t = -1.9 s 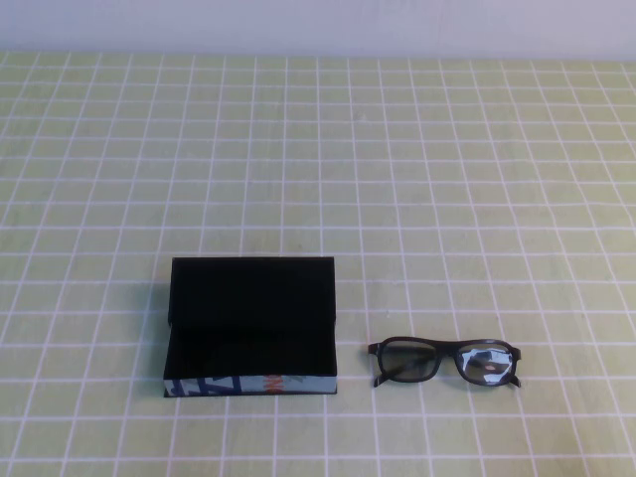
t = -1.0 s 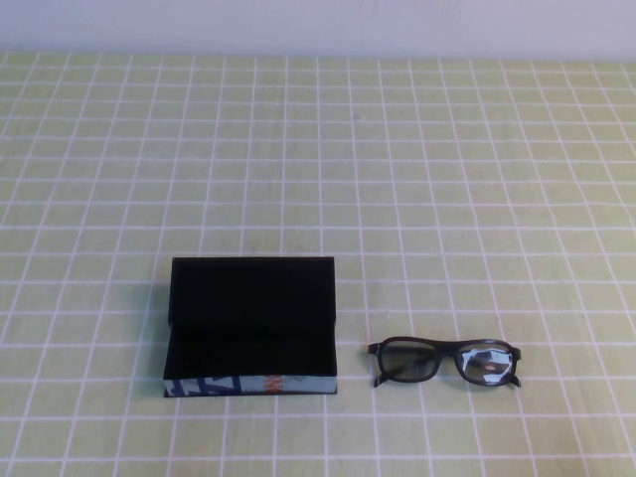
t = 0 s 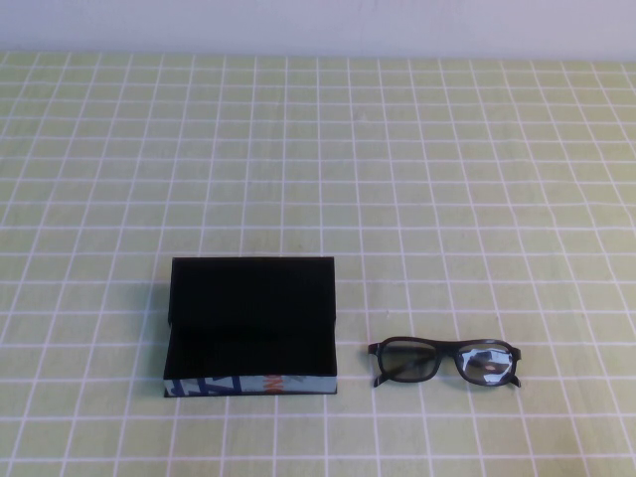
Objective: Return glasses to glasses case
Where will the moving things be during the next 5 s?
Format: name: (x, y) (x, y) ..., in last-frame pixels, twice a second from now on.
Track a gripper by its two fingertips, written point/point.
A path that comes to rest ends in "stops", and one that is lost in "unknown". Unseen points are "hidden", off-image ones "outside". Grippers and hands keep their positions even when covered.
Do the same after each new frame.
black-framed glasses: (444, 361) (444, 361) (444, 361) (444, 361) (444, 361) (444, 361) (444, 361) (444, 361) (445, 356) (448, 339) (450, 347)
robot's right gripper: outside outside outside outside (563, 363)/(563, 363) (488, 355)/(488, 355) (476, 370)/(476, 369) (446, 349)/(442, 313) (440, 357)/(435, 323) (445, 363)/(440, 333) (448, 366)/(444, 342)

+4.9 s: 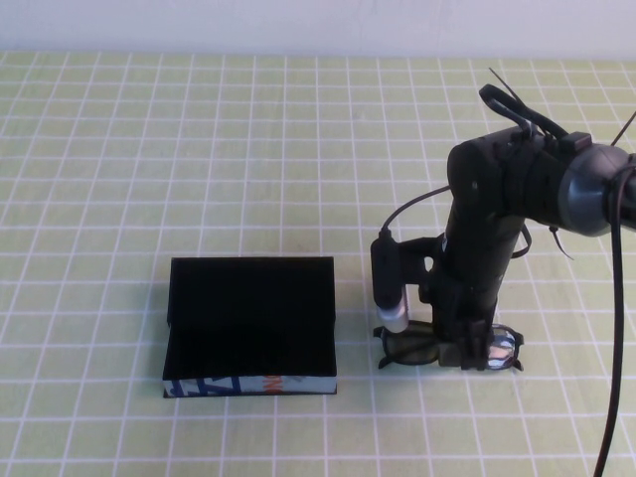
black-framed glasses: (449, 346) (453, 354) (456, 359) (380, 350) (304, 341) (267, 343) (259, 352) (262, 355) (262, 352) stops
robot's right gripper: (446, 363)/(442, 339) (452, 362)/(449, 344) (455, 361)/(453, 352) (445, 349)/(445, 347) (332, 354)/(331, 351) (259, 349)/(258, 347) (259, 355)/(258, 353) (260, 364)/(260, 362) (256, 355)/(256, 352) (252, 360)/(252, 358) (246, 352)/(246, 350)

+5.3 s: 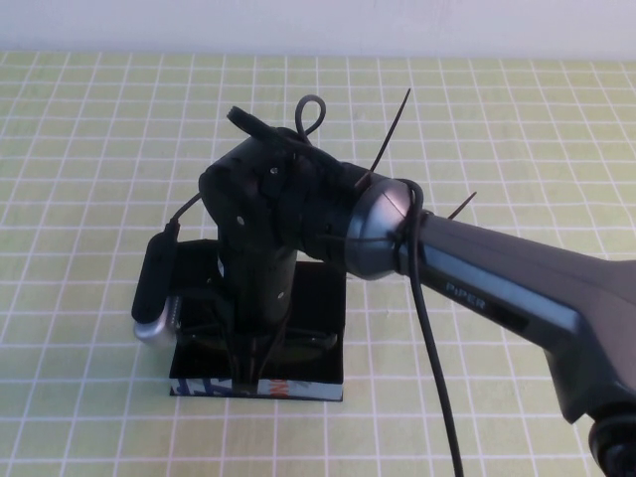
robot's left gripper: outside outside outside outside outside outside (51, 404)/(51, 404) (217, 417)/(217, 417) (256, 417)/(256, 417) (252, 421)/(252, 421) (248, 414)/(248, 414)
robot's right gripper: (248, 350)/(248, 348) (252, 362)/(252, 360) (253, 371)/(256, 346) (270, 310)/(275, 281) (345, 221)/(345, 221) (328, 222)/(328, 222) (305, 227)/(305, 227) (320, 218)/(320, 218) (297, 207)/(297, 207) (299, 258)/(299, 258) (286, 271)/(286, 271)

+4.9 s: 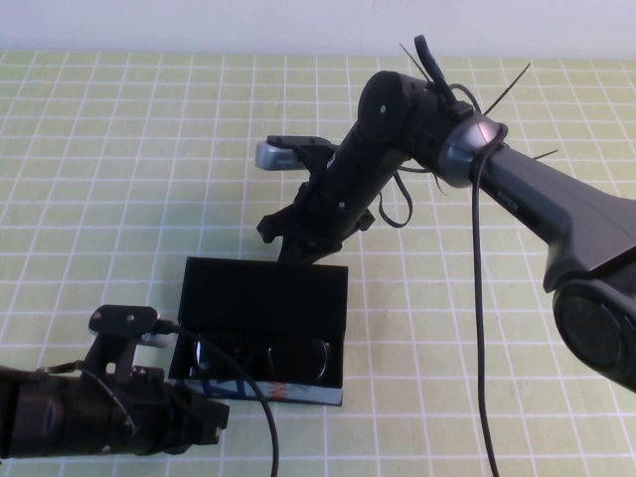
black glasses case: (260, 331) (260, 335) (258, 346) (254, 369) stops
robot's left gripper: (248, 415)/(248, 415) (248, 407)/(248, 407) (247, 405)/(247, 405) (232, 415)/(232, 415) (165, 365)/(165, 365) outside (1, 392)/(1, 392) outside stops
robot's right gripper: (285, 268)/(285, 268) (280, 262)/(280, 262) (273, 280)/(273, 280) (264, 365)/(264, 365) (268, 379)/(268, 379) (264, 335)/(264, 335) (410, 361)/(410, 361) (516, 455)/(516, 455) (545, 441)/(545, 441) outside outside

